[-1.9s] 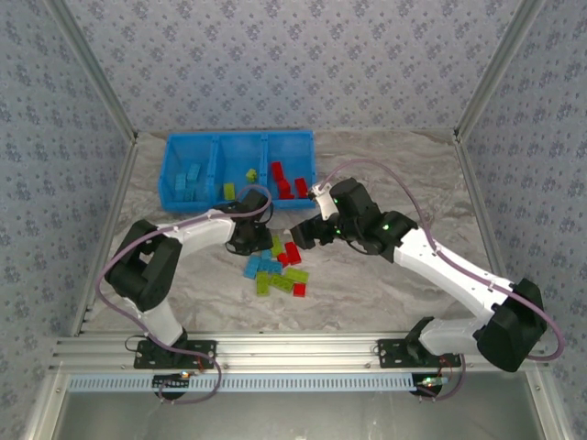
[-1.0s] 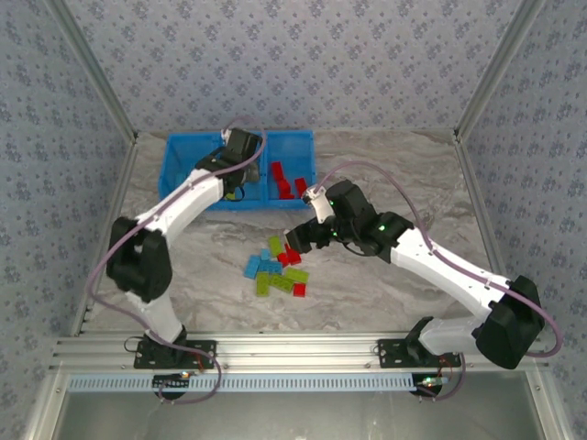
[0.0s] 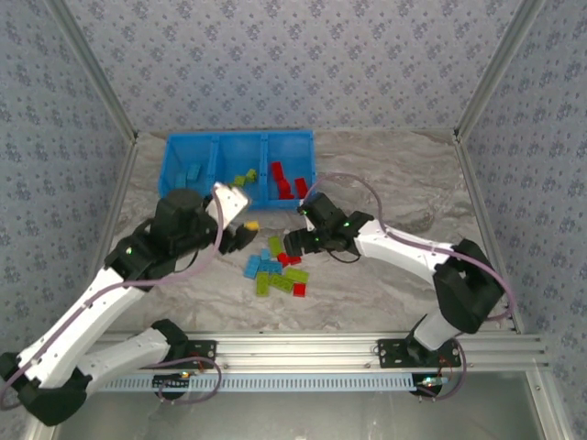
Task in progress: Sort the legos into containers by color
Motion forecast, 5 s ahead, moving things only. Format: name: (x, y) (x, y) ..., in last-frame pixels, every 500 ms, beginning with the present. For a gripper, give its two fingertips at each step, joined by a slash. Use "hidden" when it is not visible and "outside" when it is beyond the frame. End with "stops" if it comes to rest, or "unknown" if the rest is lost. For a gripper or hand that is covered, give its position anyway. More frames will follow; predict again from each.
long red lego brick: (293, 252) (293, 252) (299, 251) hidden hidden (288, 162) stops
robot's left gripper: (236, 203)/(256, 223) (250, 239)/(259, 276) (247, 239)/(257, 277) (238, 231)/(253, 266) (238, 231)/(253, 266) (234, 229)/(252, 262) (238, 212)/(267, 215) (256, 249)/(272, 248) (265, 250)/(272, 250) (228, 193)/(235, 193) (180, 169)/(190, 167)
robot's right gripper: (291, 246)/(316, 239) (285, 248)/(303, 245) (293, 247)/(303, 245) (285, 188)/(295, 184) (283, 165)/(297, 160) (290, 159)/(314, 151) (321, 219)/(353, 208) (326, 234)/(357, 226) (332, 236)/(364, 228) (330, 243)/(360, 241) (331, 231)/(362, 232)

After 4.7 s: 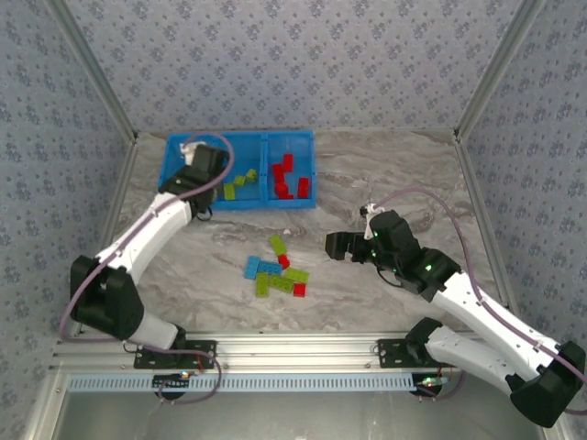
green lego brick: (278, 245) (278, 245) (278, 245) (278, 245) (269, 214) (261, 184) (250, 178) (237, 190) (243, 193) stops
robot's left gripper: (196, 179)/(203, 178) (178, 168)/(192, 165) (208, 171)/(222, 171) (234, 242)/(247, 273) (233, 242)/(243, 277) (232, 234)/(244, 268) (207, 210)/(231, 239) (205, 208)/(229, 235) (199, 209)/(227, 233) (220, 223)/(247, 219) (239, 264)/(261, 258)
robot's right gripper: (329, 239)/(359, 239) (333, 231)/(364, 232) (312, 236)/(342, 235) (272, 239)/(297, 231) (269, 246)/(283, 238) (270, 213)/(279, 208) (237, 164)/(245, 158) (231, 164)/(242, 155) (271, 158)/(288, 149) (282, 228)/(302, 215) (278, 248)/(301, 236)

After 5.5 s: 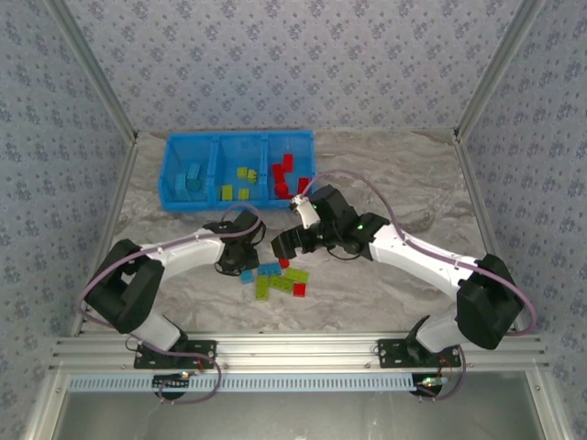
long blue lego brick: (246, 271) (242, 253) hidden hidden hidden (194, 193) hidden (194, 193) stops
robot's left gripper: (239, 266)/(250, 263) (235, 249)/(245, 246) (278, 167)/(287, 167) (257, 150)/(266, 150) (180, 163)/(190, 160) (191, 155)/(209, 150) (224, 220)/(246, 237) (238, 258)/(248, 294) (236, 256)/(246, 292) stops
robot's right gripper: (273, 247)/(296, 238) (277, 265)/(300, 252) (289, 268)/(314, 257) (304, 270)/(331, 261) (302, 267)/(329, 259) (301, 268)/(329, 261) (286, 268)/(309, 262) (281, 260)/(294, 257) (290, 241)/(297, 239) (276, 172)/(282, 170) (284, 170)/(298, 165)

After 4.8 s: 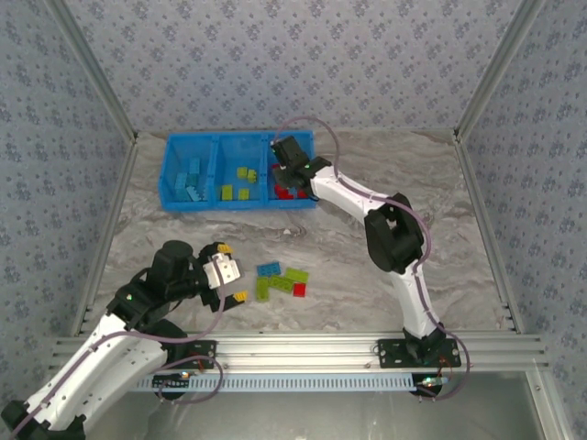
long blue lego brick: (269, 269) (269, 269) (269, 269) (269, 269) (269, 269) hidden hidden (197, 175) stops
robot's left gripper: (233, 255)/(246, 290) (229, 249)/(247, 281) (221, 243)/(252, 236) (249, 268)/(280, 260) (259, 268)/(277, 264) (240, 226)/(258, 221) (167, 171)/(182, 162) (174, 151)/(194, 139) (206, 168)/(235, 172) (244, 255)/(249, 290) (241, 259)/(244, 295)
robot's right gripper: (283, 174)/(292, 170) (290, 172)/(305, 166) (306, 221)/(331, 212) (306, 247)/(335, 238) (308, 248)/(337, 239) (299, 265)/(325, 253) (302, 264)/(328, 251) (309, 262)/(336, 251) (304, 270)/(331, 260) (286, 288)/(306, 274) (277, 295)/(287, 283)

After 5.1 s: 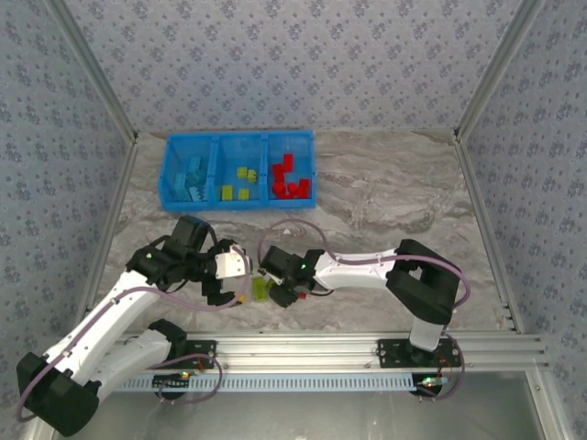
long green lego brick: (277, 290) (277, 264) (241, 169) hidden (249, 181) stops
long green lego brick: (259, 289) (259, 289) (259, 289) (259, 289) (259, 289) (259, 289) (259, 287) (256, 271) (247, 228) (238, 185) (233, 170)
robot's left gripper: (241, 259)/(243, 295) (241, 253)/(246, 288) (208, 208)/(235, 232) (188, 199)/(220, 218) (178, 197)/(214, 211) (229, 253)/(254, 251) (250, 286)/(266, 284) (249, 260)/(258, 259) (220, 165)/(229, 163) (217, 149)/(232, 147) (232, 169)/(252, 172)
robot's right gripper: (279, 296)/(288, 285) (279, 261)/(286, 254) (243, 174)/(251, 168) (238, 169)/(248, 160) (283, 189)/(304, 175) (289, 263)/(313, 249) (288, 267)/(313, 253) (288, 266)/(314, 252) (293, 258)/(319, 245) (300, 255)/(328, 245) (293, 261)/(321, 249)

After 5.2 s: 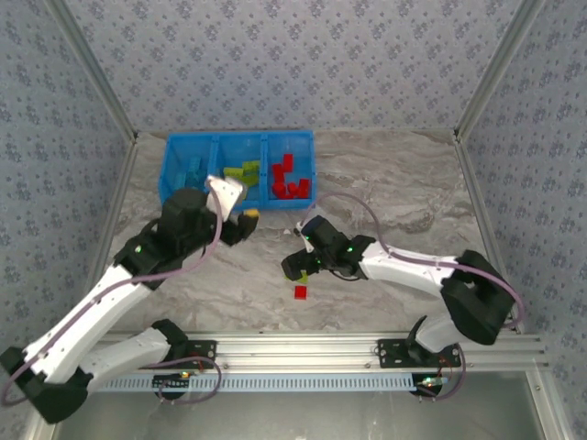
long green lego brick: (296, 275) hidden (292, 268) (246, 174) (231, 166) (236, 192) stops
robot's left gripper: (234, 198)/(255, 211) (247, 253)/(252, 291) (245, 259)/(248, 298) (222, 232)/(240, 266) (214, 223)/(236, 255) (215, 223)/(237, 254) (238, 244)/(249, 279) (244, 254)/(250, 290) (246, 256)/(250, 293) (246, 257)/(250, 293) (240, 244)/(252, 279)
robot's right gripper: (288, 266)/(315, 252) (287, 282)/(305, 267) (293, 272)/(301, 266) (245, 176)/(254, 171) (223, 157)/(238, 149) (234, 172)/(251, 155) (281, 222)/(299, 196) (292, 267)/(312, 243) (291, 304)/(307, 283) (299, 296)/(305, 288) (305, 218)/(313, 214)

